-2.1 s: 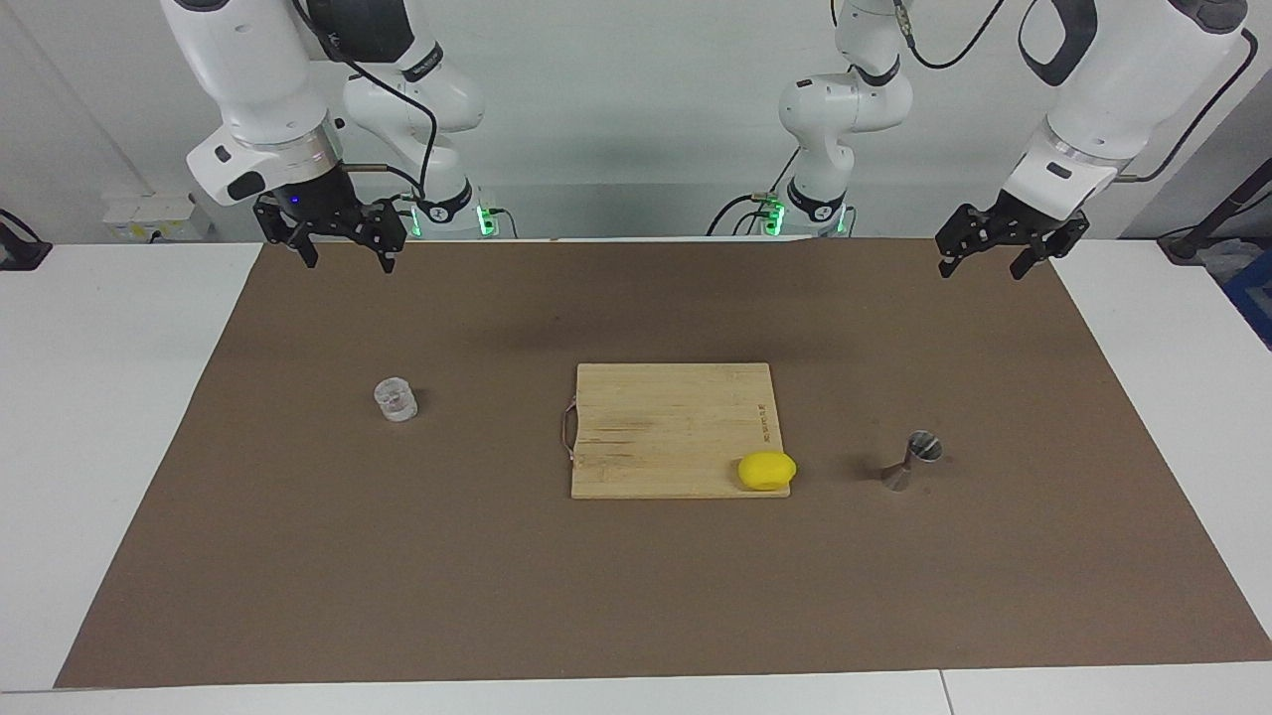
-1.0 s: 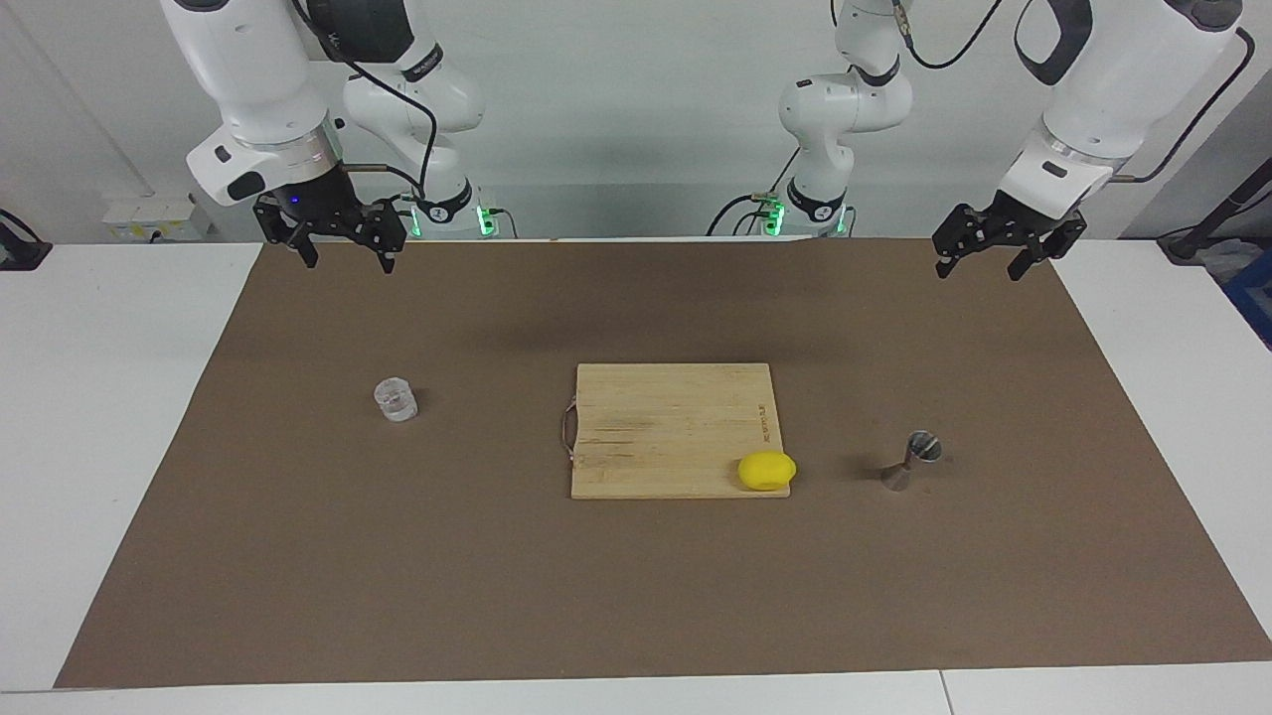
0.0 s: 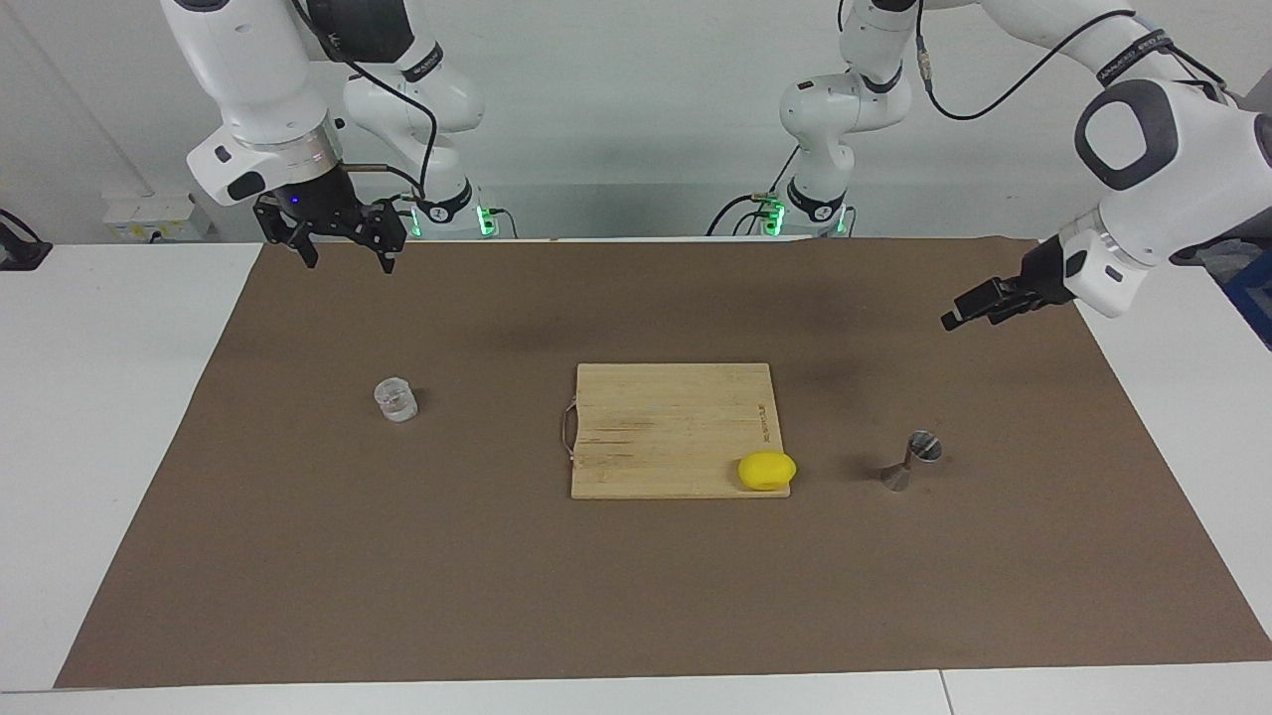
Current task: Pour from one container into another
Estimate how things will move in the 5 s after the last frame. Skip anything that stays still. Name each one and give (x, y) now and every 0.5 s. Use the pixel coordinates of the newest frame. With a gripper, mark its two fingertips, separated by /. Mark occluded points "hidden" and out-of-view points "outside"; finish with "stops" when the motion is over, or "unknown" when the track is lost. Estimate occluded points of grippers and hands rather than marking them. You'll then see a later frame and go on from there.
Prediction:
metal jigger: (912, 461) (912, 461) (912, 461) (912, 461) (912, 461) (912, 461) (912, 461) (912, 461) (911, 461) (907, 461) (830, 448)
robot's left gripper: (952, 327)/(992, 320) (967, 385)/(953, 344) (981, 425)/(942, 375) (961, 440)/(922, 391) (962, 454)/(919, 407) (940, 460)/(899, 413) (944, 465)/(902, 418) (944, 470)/(900, 423) (944, 470)/(903, 427) (931, 465)/(907, 440) (875, 452)/(855, 423)

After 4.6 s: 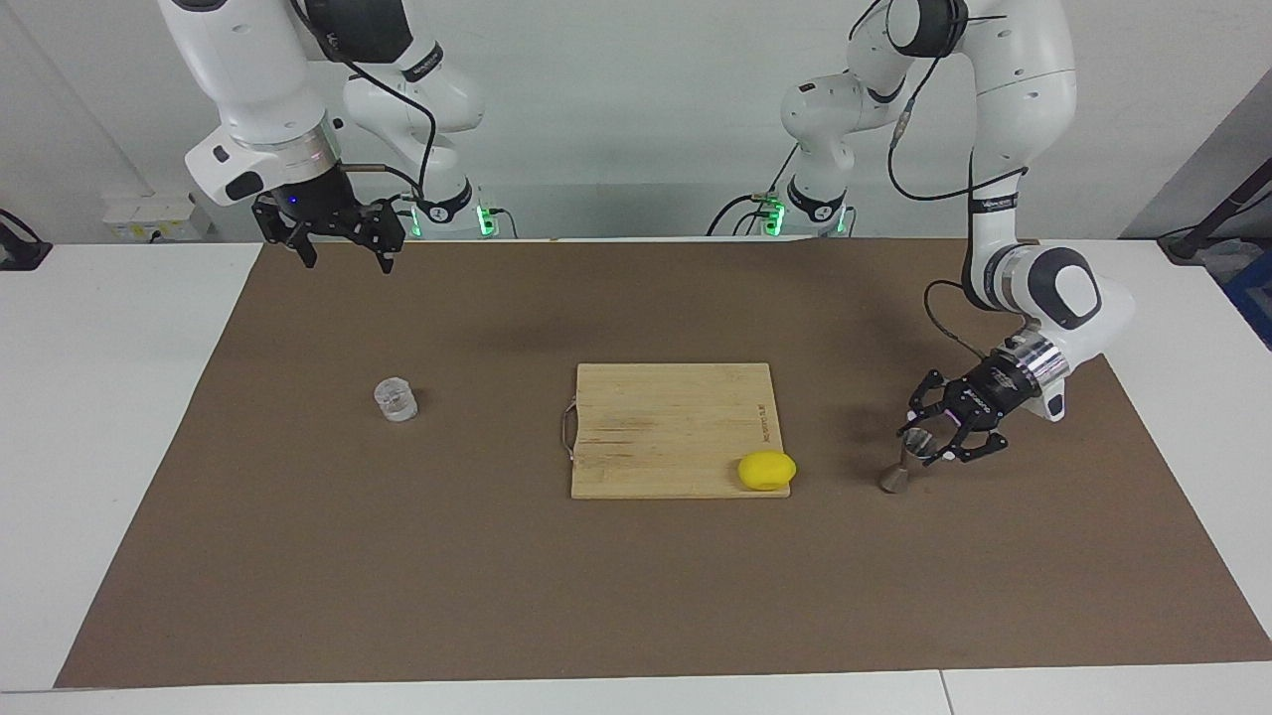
metal jigger: (906, 461) (813, 445) (721, 430) (650, 426) (626, 426) stops
robot's left gripper: (929, 464)/(905, 439) (853, 447)/(835, 418) (737, 432)/(724, 400) (650, 430)/(638, 401) (626, 432)/(614, 404) (626, 436)/(612, 401) (649, 442)/(625, 390) (702, 423)/(681, 370) (807, 440)/(792, 393) (916, 454)/(905, 411) (928, 438)/(952, 403)
robot's right gripper: (315, 262)/(386, 267) (287, 263)/(357, 269) (255, 264)/(321, 277) (257, 260)/(304, 291) (292, 296)/(299, 343) (313, 340)/(305, 390) (336, 358)/(327, 405) (350, 366)/(343, 411) (363, 372)/(357, 416) (376, 372)/(373, 416) (383, 376)/(380, 420)

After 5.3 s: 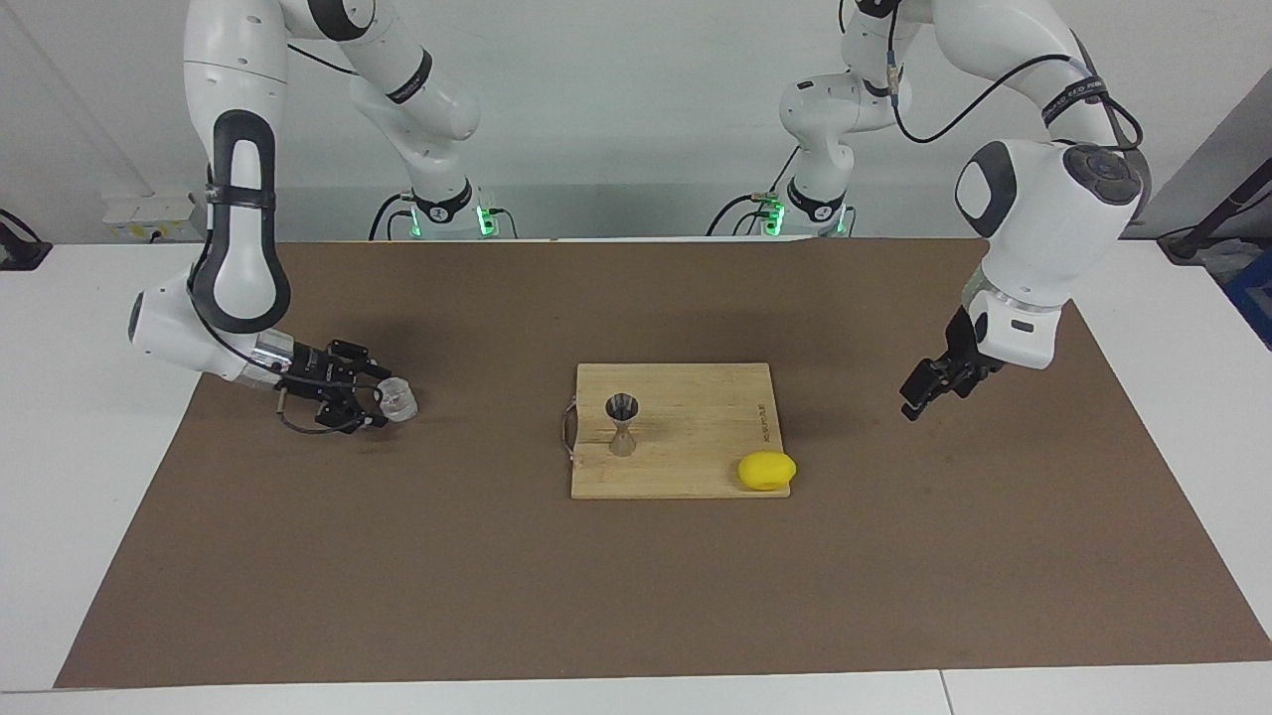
small clear glass: (395, 399) (395, 399) (395, 397) (396, 400) (421, 410) (477, 423) (535, 424) (572, 417) (590, 403) (579, 403) (578, 405)
robot's left gripper: (909, 401)/(962, 387) (914, 320)/(976, 320) (928, 283)/(993, 281) (935, 280)/(999, 277) (936, 270)/(1001, 267) (948, 283)/(1014, 282) (946, 282)/(1013, 281) (947, 269)/(1014, 269) stops
robot's right gripper: (392, 379)/(389, 422) (396, 380)/(395, 423) (401, 391)/(400, 414) (398, 394)/(396, 418) (443, 409)/(438, 435) (494, 418)/(487, 446) (540, 423)/(532, 452) (569, 413)/(566, 441) (581, 399)/(582, 426) stops

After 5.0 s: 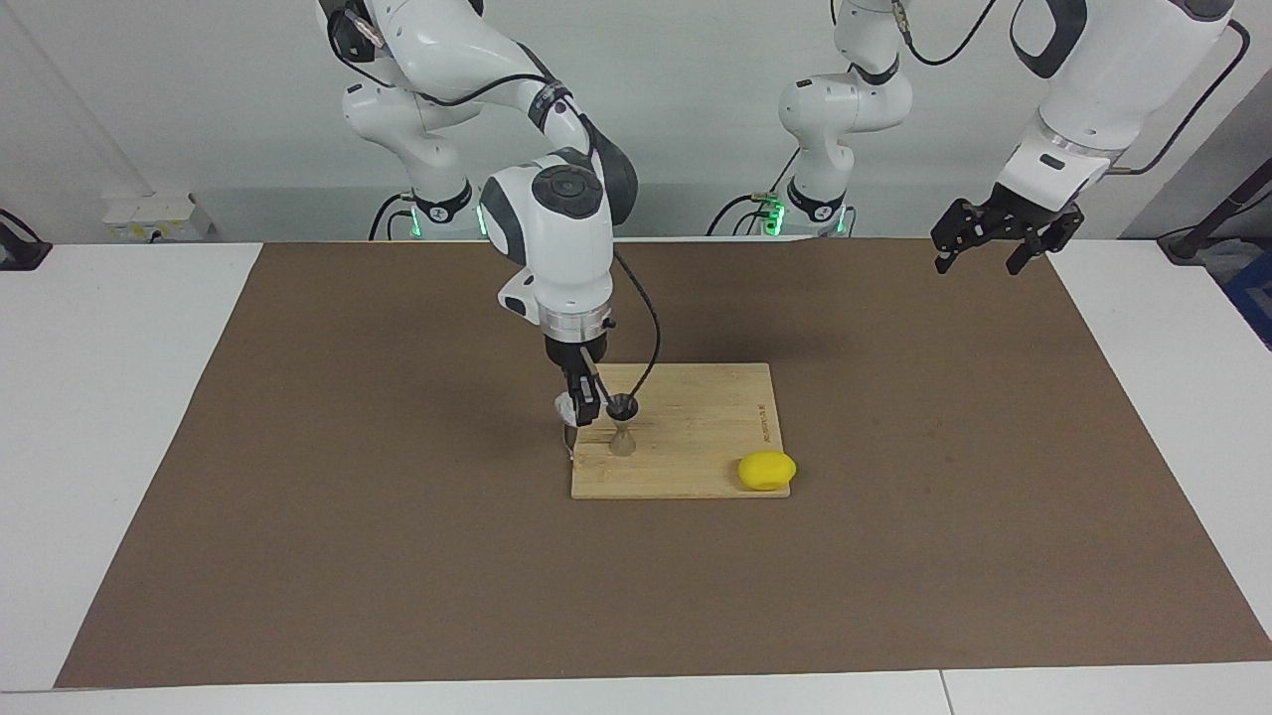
small clear glass: (578, 405) (584, 403) (582, 403) (582, 403) (581, 404) (579, 405) (580, 405) (592, 403) (548, 409) (458, 409) (403, 407)
robot's right gripper: (575, 397)/(583, 422) (581, 397)/(592, 422) (578, 398)/(591, 422) (577, 397)/(591, 421) (578, 396)/(591, 421) (575, 397)/(585, 423) (579, 395)/(586, 422) (581, 397)/(586, 425) (540, 412)/(541, 442) (461, 402)/(460, 430) (410, 402)/(407, 428)

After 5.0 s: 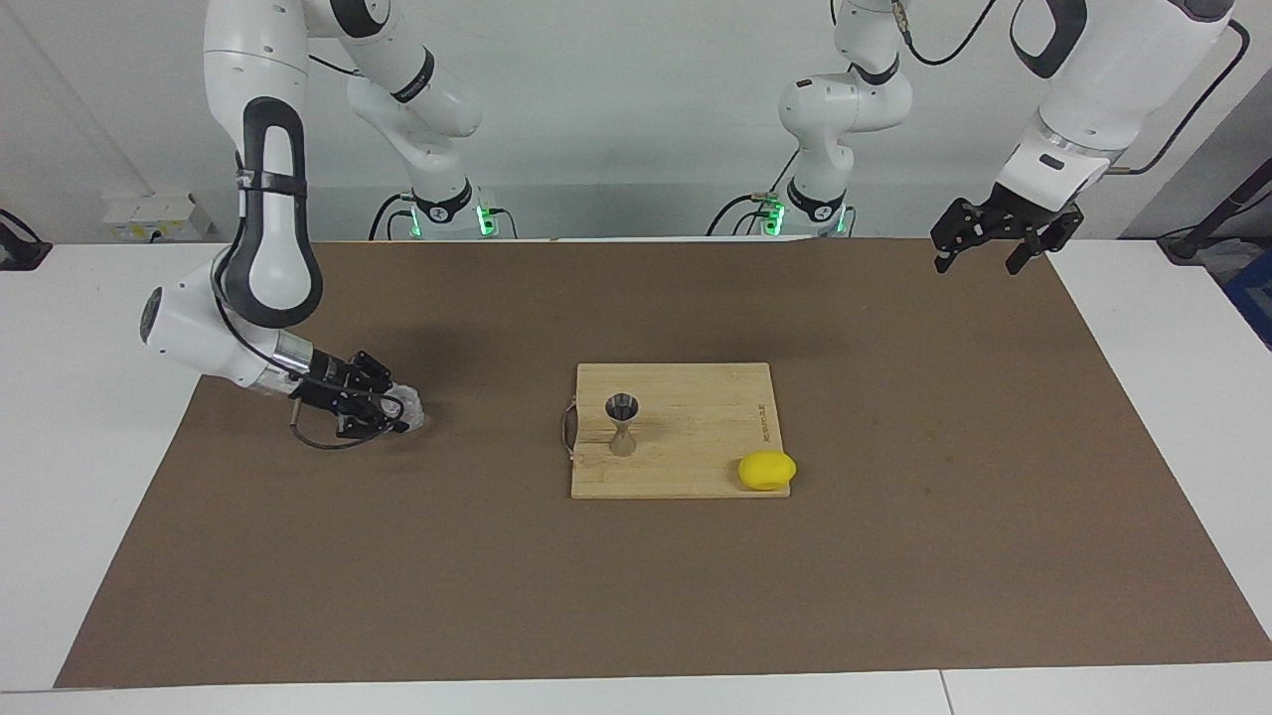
small clear glass: (403, 407) (383, 411) stops
robot's right gripper: (410, 402)/(407, 428) (389, 405)/(386, 430) (380, 394)/(372, 439) (357, 378)/(363, 417) (343, 373)/(366, 407) (332, 385)/(356, 417) (331, 394)/(361, 421) (339, 391)/(386, 409) (352, 349)/(407, 363) (307, 286)/(372, 300) (299, 276)/(366, 290)

